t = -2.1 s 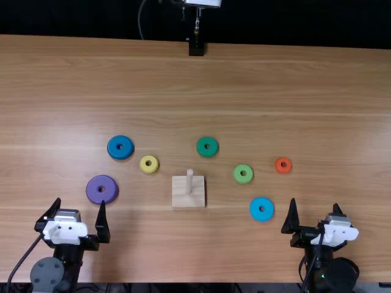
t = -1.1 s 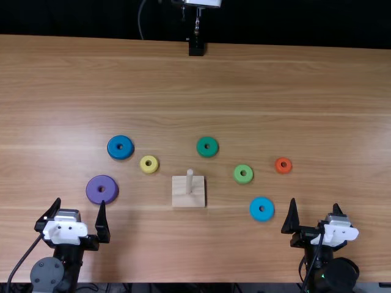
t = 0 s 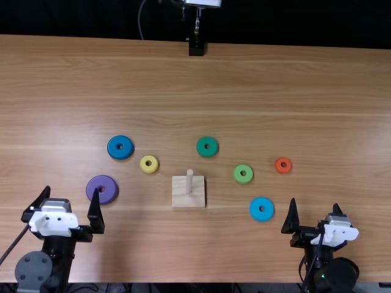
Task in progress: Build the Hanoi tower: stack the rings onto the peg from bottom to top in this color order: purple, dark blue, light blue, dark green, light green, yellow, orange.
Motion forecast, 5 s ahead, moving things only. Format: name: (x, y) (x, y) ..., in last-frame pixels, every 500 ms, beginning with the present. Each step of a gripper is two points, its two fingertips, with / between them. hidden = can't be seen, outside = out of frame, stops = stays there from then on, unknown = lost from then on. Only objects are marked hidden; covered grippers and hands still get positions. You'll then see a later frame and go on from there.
purple ring: (101, 190) (101, 190) (101, 190) (101, 190) (101, 190) (101, 190) (101, 190) (101, 190) (101, 190) (103, 189) (114, 180)
robot's left gripper: (52, 187)/(97, 190) (39, 163)/(88, 164) (55, 158)/(102, 161) (59, 168)/(101, 173) (64, 179)/(102, 183) (74, 176)/(112, 182) (82, 181)/(118, 187) (85, 184)/(120, 190) (86, 186)/(121, 192) (88, 187)/(118, 192) (103, 164)/(134, 170)

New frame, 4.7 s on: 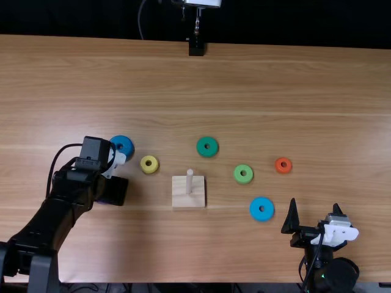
purple ring: (104, 189) (119, 176) (134, 172) (151, 170) (168, 168) (183, 168) (188, 171) (189, 172) (189, 178) (188, 190) (188, 190)
robot's left gripper: (90, 186)/(120, 191) (103, 174)/(135, 180) (118, 165)/(153, 173) (140, 159)/(176, 166) (158, 158)/(194, 166) (168, 162)/(203, 171) (171, 163)/(206, 172) (174, 165)/(209, 175) (173, 165)/(210, 176) (170, 159)/(210, 169) (130, 128)/(171, 126)

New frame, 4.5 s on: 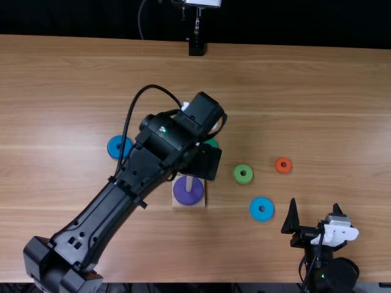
robot's left gripper: (168, 157)/(209, 166) (128, 128)/(168, 126) (100, 130)/(138, 133) (99, 133)/(135, 142) (102, 145)/(136, 153) (104, 141)/(137, 149) (103, 141)/(136, 148) (102, 141)/(136, 149) (106, 142)/(131, 148) (104, 145)/(129, 150) (110, 143)/(138, 150)

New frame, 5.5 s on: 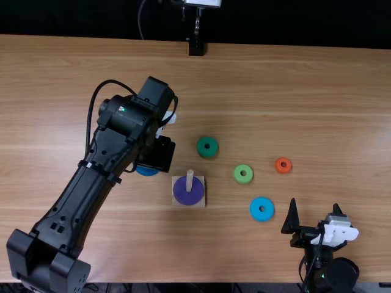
dark blue ring: (147, 162) (164, 161) (176, 166) (184, 170) (188, 171) (191, 173) (189, 187) stops
robot's left gripper: (132, 156)/(162, 162) (148, 153)/(180, 158) (164, 162)/(196, 167) (170, 163)/(201, 169) (172, 164)/(204, 171) (177, 167)/(207, 174) (175, 167)/(211, 174) (160, 134)/(201, 135) (94, 126)/(133, 118) (62, 179)/(100, 176) (65, 192)/(105, 195)

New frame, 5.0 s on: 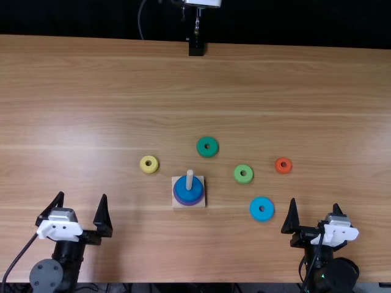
robot's right gripper: (294, 198)/(334, 203) (294, 198)/(334, 202) (294, 198)/(334, 202) (294, 198)/(334, 203) (294, 198)/(334, 203) (294, 198)/(334, 203) (294, 198)/(334, 203) (316, 180)/(364, 185) (280, 181)/(322, 176) (254, 202)/(290, 192) (247, 209)/(280, 199)

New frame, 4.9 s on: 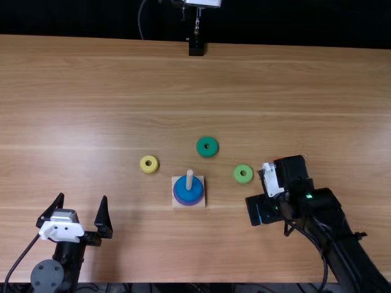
light blue ring: (261, 209) (261, 209) (261, 209) (261, 209) (261, 209) (261, 209) (261, 209) (261, 208) (258, 205) (250, 196) (239, 180)
robot's right gripper: (248, 208)/(282, 198) (244, 207)/(277, 197) (242, 211)/(274, 200) (241, 210)/(273, 200) (241, 207)/(272, 197) (242, 212)/(274, 202) (243, 216)/(275, 206) (241, 218)/(270, 208) (244, 217)/(265, 209) (232, 205)/(253, 195) (228, 189)/(251, 177)

